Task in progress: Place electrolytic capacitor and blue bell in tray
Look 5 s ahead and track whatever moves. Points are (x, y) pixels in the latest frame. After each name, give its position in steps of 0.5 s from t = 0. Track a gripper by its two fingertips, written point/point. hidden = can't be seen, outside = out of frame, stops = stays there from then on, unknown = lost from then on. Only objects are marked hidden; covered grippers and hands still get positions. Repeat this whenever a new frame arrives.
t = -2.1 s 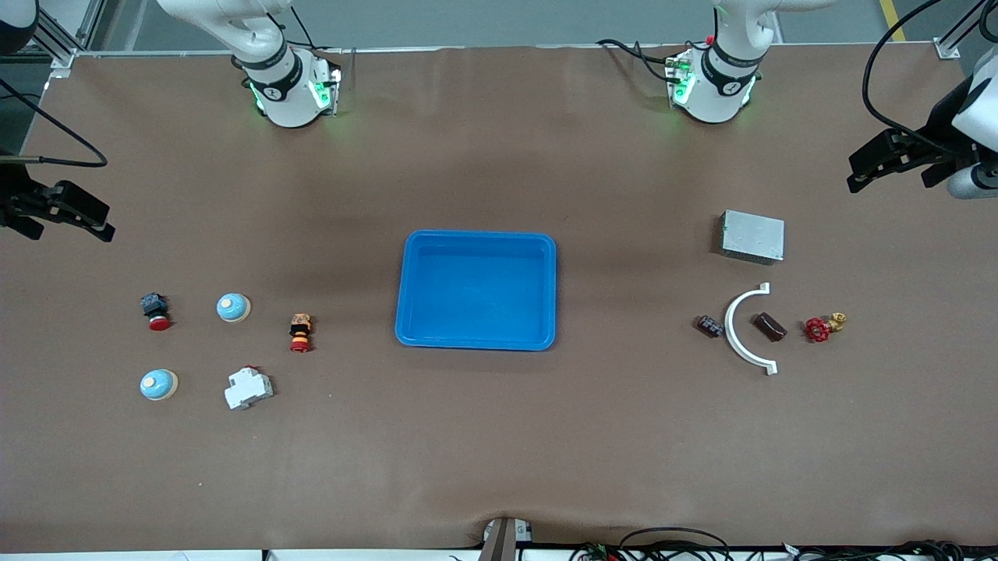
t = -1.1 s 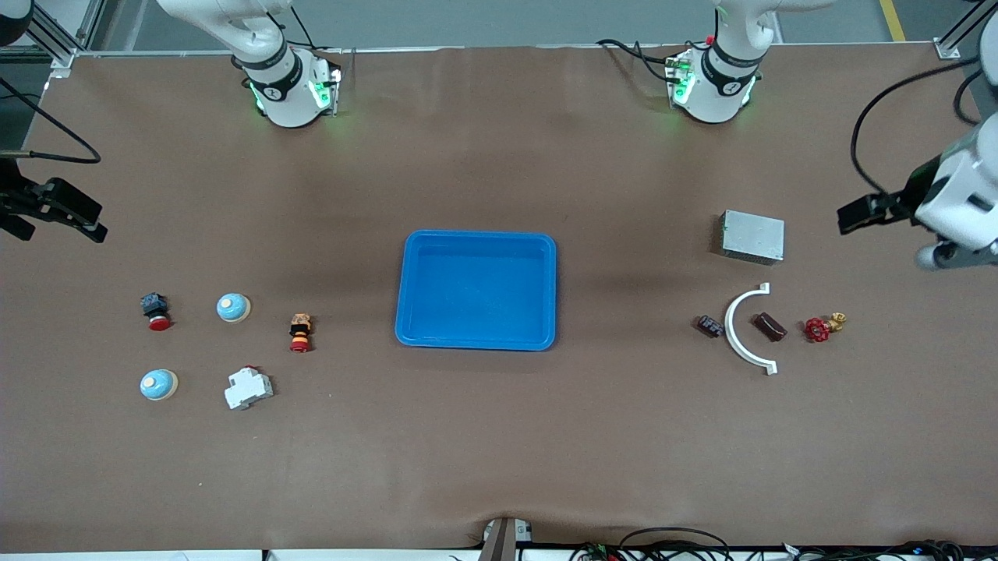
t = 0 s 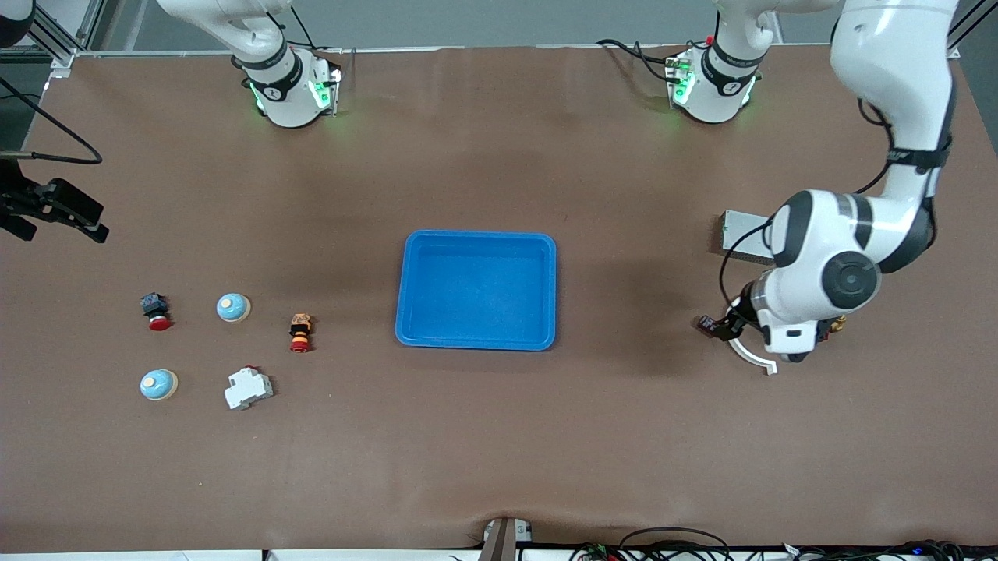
blue bell: (232, 307) (232, 307) (232, 307) (232, 307) (232, 307) (232, 307) (232, 307) (233, 308) (268, 297) (318, 280) (396, 260)
short black electrolytic capacitor: (709, 326) (709, 326) (709, 326) (699, 328) (661, 328) (609, 321) (555, 305) (518, 289) stops
robot's left gripper: (717, 327)/(744, 294) (701, 336)/(722, 304) (707, 329)/(716, 315) (701, 331)/(708, 319) (661, 334)/(668, 320) (603, 326)/(609, 312) (545, 309)/(551, 295) (519, 285)/(524, 272) (518, 297)/(527, 266) (555, 319)/(566, 278) (648, 347)/(666, 302)
robot's right gripper: (37, 235)/(103, 237) (37, 235)/(104, 237) (39, 236)/(105, 237) (56, 240)/(119, 242) (147, 295)/(197, 297) (195, 306)/(238, 304) (199, 304)/(240, 303) (214, 307)/(249, 305) (230, 305)/(258, 302) (297, 278)/(326, 279) (383, 255)/(411, 262)

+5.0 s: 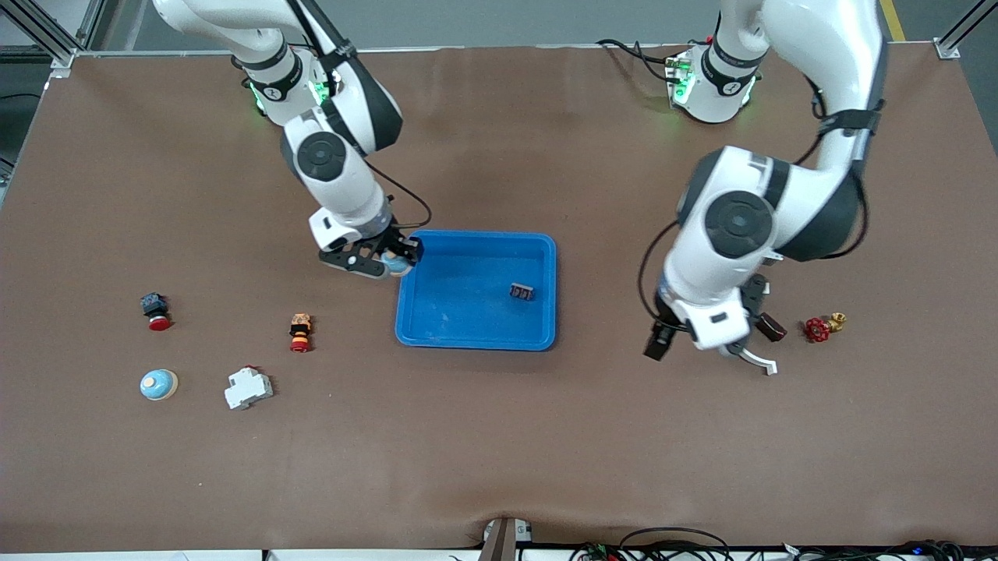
blue bell: (396, 260) (428, 261) (447, 273) stops
dark brown electrolytic capacitor: (769, 326) hidden (769, 326) (769, 326) (769, 326) (769, 326) (770, 327) (787, 329) (763, 324) (698, 314) (620, 308)
robot's left gripper: (649, 347)/(667, 302) (716, 356)/(742, 315) (776, 357)/(803, 319) (775, 362)/(800, 325) (764, 351)/(787, 318) (763, 334)/(779, 312) (765, 328)/(772, 318) (782, 332)/(790, 322) (756, 327)/(765, 315) (702, 318)/(712, 307) (604, 305)/(613, 294)
robot's right gripper: (383, 255)/(411, 262) (415, 251)/(441, 261) (436, 267)/(461, 278) (438, 270)/(462, 281) (428, 270)/(462, 287) (378, 277)/(421, 292) (201, 323)/(254, 317) (118, 360)/(165, 339) (134, 396)/(176, 373) stops

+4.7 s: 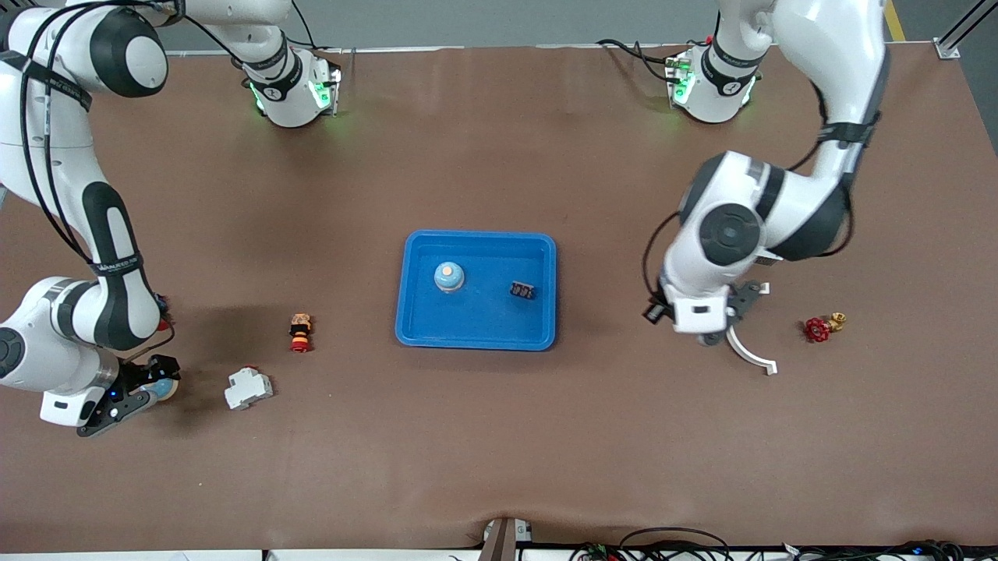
blue bell: (157, 383) (159, 383) (171, 376) (234, 340) (312, 314) (410, 305) (437, 308) (447, 314) (449, 320) stops
dark brown electrolytic capacitor: (660, 307) (588, 309) (528, 310) stops
robot's left gripper: (660, 308)/(669, 297) (562, 305)/(570, 294) (525, 314)/(531, 303) (513, 312)/(519, 301) (518, 340)/(535, 307) (599, 362)/(625, 324) (680, 349)/(712, 310) (729, 355)/(766, 320) (790, 355)/(834, 325) (827, 344)/(876, 319) (832, 333)/(885, 311)
robot's right gripper: (133, 400)/(174, 377) (138, 399)/(169, 381) (149, 385)/(175, 370) (188, 338)/(220, 332) (301, 317)/(332, 320) (396, 299)/(424, 308) (418, 302)/(444, 311) (433, 310)/(458, 320) (441, 312)/(465, 323) (434, 320)/(459, 329) (432, 320)/(459, 330)

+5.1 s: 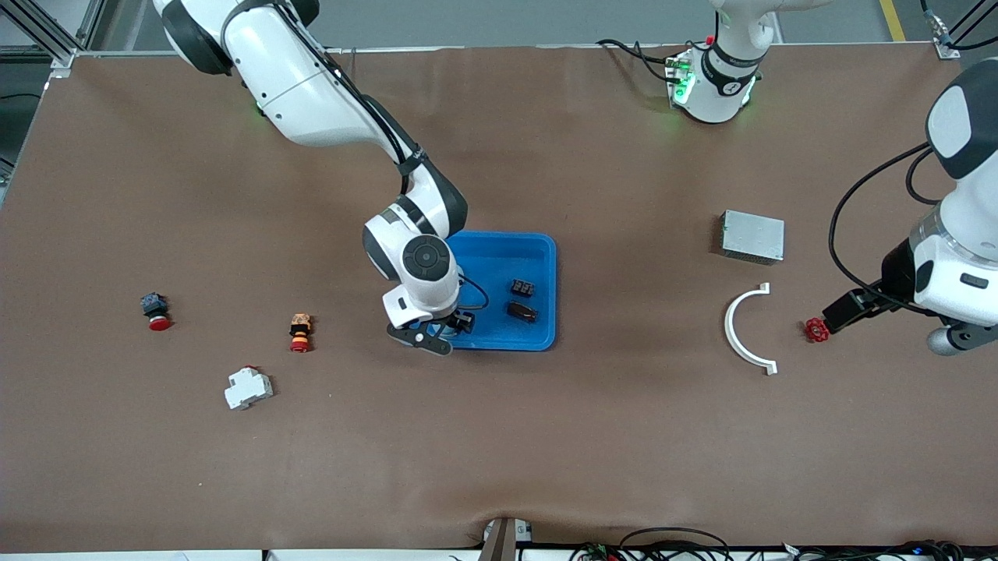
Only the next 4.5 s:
robot's left gripper: (830, 327)/(885, 306) (820, 284)/(881, 270) (828, 240)/(897, 233) (817, 186)/(884, 183) (821, 186)/(886, 185) (816, 182)/(882, 181) (812, 176)/(878, 175) (811, 172)/(877, 171) (818, 170)/(885, 169) (822, 170)/(890, 168)
robot's right gripper: (424, 317)/(457, 329) (403, 300)/(444, 318) (275, 306)/(328, 312) (139, 310)/(205, 312) (55, 294)/(126, 295) (20, 266)/(90, 268) (68, 235)/(132, 234) (64, 233)/(127, 234) (54, 232)/(118, 233) (51, 228)/(115, 229)

